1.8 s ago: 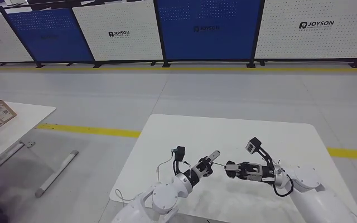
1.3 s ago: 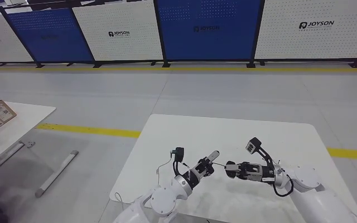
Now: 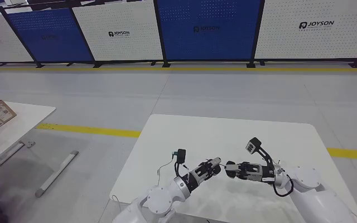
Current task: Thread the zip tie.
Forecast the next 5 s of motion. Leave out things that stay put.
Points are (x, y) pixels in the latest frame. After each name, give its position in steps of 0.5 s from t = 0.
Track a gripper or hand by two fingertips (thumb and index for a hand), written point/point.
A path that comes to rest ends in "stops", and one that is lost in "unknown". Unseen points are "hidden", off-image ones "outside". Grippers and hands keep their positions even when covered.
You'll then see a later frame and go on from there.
black zip tie: (218, 163) (218, 163) (218, 163) (218, 164) (217, 163) (216, 161) (215, 161) (212, 158) (205, 145) (198, 132) (198, 135)
robot's left gripper: (218, 162)/(221, 157) (218, 160)/(219, 157) (219, 159)/(219, 159) (219, 162)/(221, 159) (218, 162)/(220, 158) (219, 159)/(219, 159) (216, 159)/(216, 159) (216, 159)/(216, 159) (202, 136)/(202, 136) (200, 131)/(200, 131) (189, 121)/(188, 121)
robot's right gripper: (224, 168)/(224, 168) (224, 168)/(224, 168) (224, 168)/(224, 168) (224, 168)/(224, 168) (224, 168)/(224, 168) (224, 168)/(224, 168) (247, 158)/(237, 170) (251, 157)/(239, 171) stops

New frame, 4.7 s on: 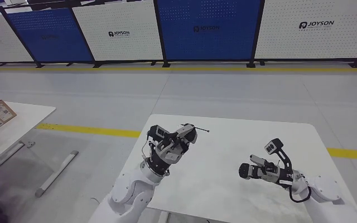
black zip tie: (195, 127) (201, 140) (207, 154) (206, 163) (205, 170) (203, 165) (199, 143) (199, 141) (198, 140) (201, 145) (203, 152)
robot's left gripper: (193, 124)/(193, 124) (195, 125)/(195, 125) (207, 150)/(207, 150) (208, 155)/(208, 155) (206, 168)/(206, 168) (207, 165)/(207, 165) (197, 136)/(197, 136) (192, 132)/(192, 132) (185, 126)/(185, 126) (202, 143)/(202, 143) (204, 151)/(204, 150)

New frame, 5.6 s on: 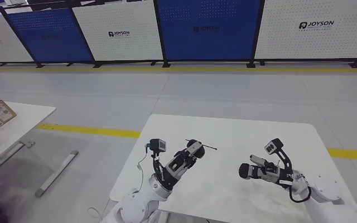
black zip tie: (201, 144) (207, 155) (205, 167) (205, 165) (206, 163) stops
robot's left gripper: (201, 141)/(201, 141) (208, 152)/(208, 152) (206, 164)/(206, 164) (208, 164)/(208, 164) (207, 160)/(207, 159) stops
robot's right gripper: (251, 157)/(239, 171) (251, 157)/(239, 171) (251, 157)/(239, 171) (251, 157)/(239, 171) (251, 157)/(239, 171) (256, 156)/(244, 169) (264, 162)/(256, 176) (271, 159)/(273, 172) (270, 159)/(279, 175) (263, 160)/(285, 173) (259, 160)/(284, 175)

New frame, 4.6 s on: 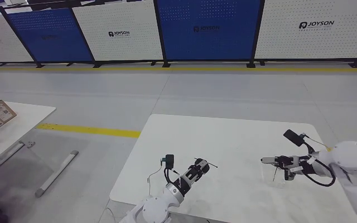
robot's right gripper: (261, 160)/(285, 175) (260, 160)/(284, 175) (260, 165)/(288, 175) (265, 160)/(294, 171) (262, 163)/(291, 172) (267, 165)/(291, 173) (268, 167)/(287, 173) (270, 169)/(285, 174) (272, 169)/(282, 172) (270, 169)/(281, 172) (271, 169)/(279, 172)

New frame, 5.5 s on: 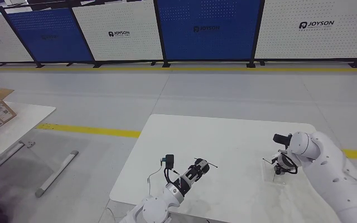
black zip tie: (276, 171) (277, 168) (280, 163) (280, 163) (280, 164) (280, 164) (280, 161) (278, 156) (274, 155) (270, 154) (267, 154)
robot's right gripper: (275, 170)/(275, 170) (275, 170)/(275, 170) (279, 161)/(280, 162) (278, 164)/(279, 164) (278, 164)/(279, 164) (278, 164)/(279, 164) (277, 155)/(277, 155) (278, 155)/(278, 156) (270, 150)/(270, 151) stops

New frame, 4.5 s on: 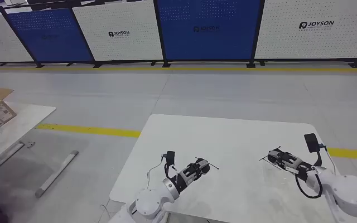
black zip tie: (269, 154) (267, 153) (265, 153) (262, 153) (257, 156) (251, 159) (249, 160) (250, 161) (253, 163) (249, 169) (246, 173)
robot's right gripper: (268, 152)/(269, 153) (269, 150)/(269, 150) (268, 148)/(268, 148) (261, 151)/(261, 151) (258, 154)/(258, 154) (249, 158)/(249, 158) (249, 158)/(249, 158) (249, 158)/(249, 158) (252, 160)/(253, 161) (249, 169)/(250, 169) (243, 171)/(243, 171)

